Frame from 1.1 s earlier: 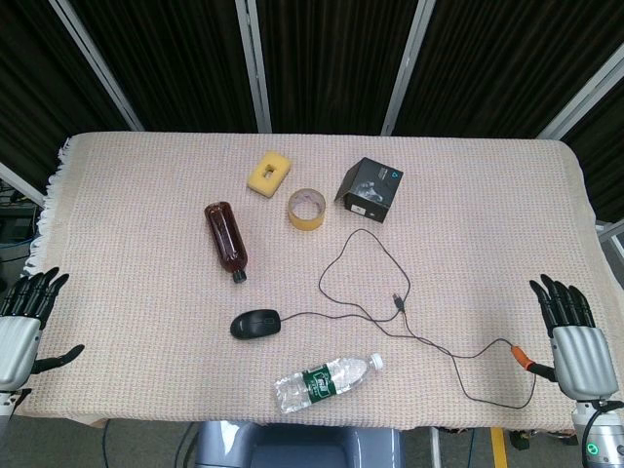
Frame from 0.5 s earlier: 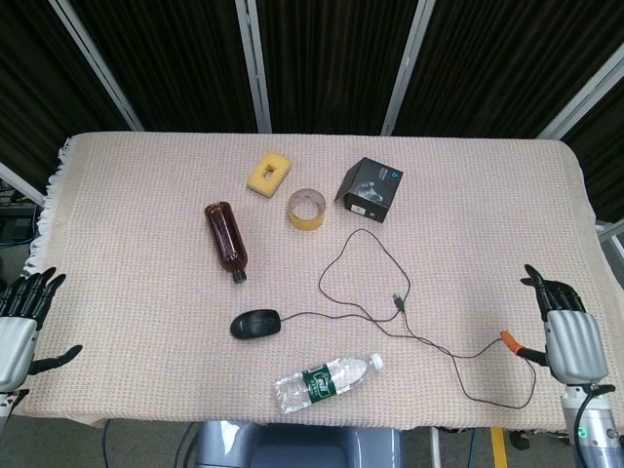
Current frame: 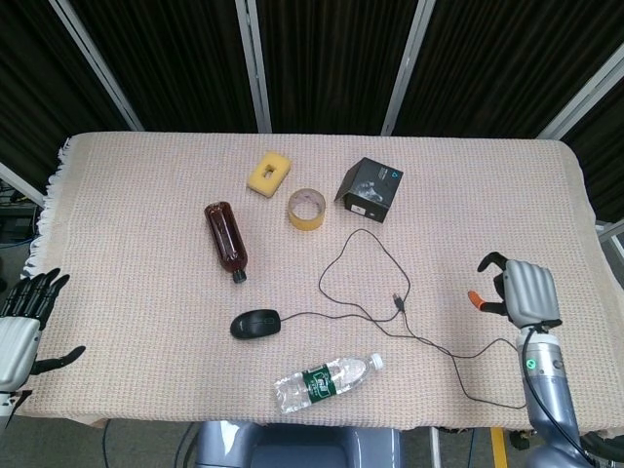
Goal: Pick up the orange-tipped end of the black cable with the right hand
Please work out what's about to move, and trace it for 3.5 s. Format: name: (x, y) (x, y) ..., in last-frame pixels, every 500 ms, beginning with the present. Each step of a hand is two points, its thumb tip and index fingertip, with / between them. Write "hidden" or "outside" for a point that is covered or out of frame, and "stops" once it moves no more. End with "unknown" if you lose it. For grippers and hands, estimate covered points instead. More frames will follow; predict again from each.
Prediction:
black USB mouse cable: (405, 317) (405, 317) (405, 317) (405, 317) (404, 317) (401, 318) (398, 314) (393, 304)
right robot hand: (469, 292)/(479, 270) (424, 301)/(430, 287) (411, 307)/(416, 292) (401, 312)/(406, 296) (397, 314)/(402, 301) (389, 312)/(393, 303) (385, 306)/(390, 299) (382, 290)/(385, 284)

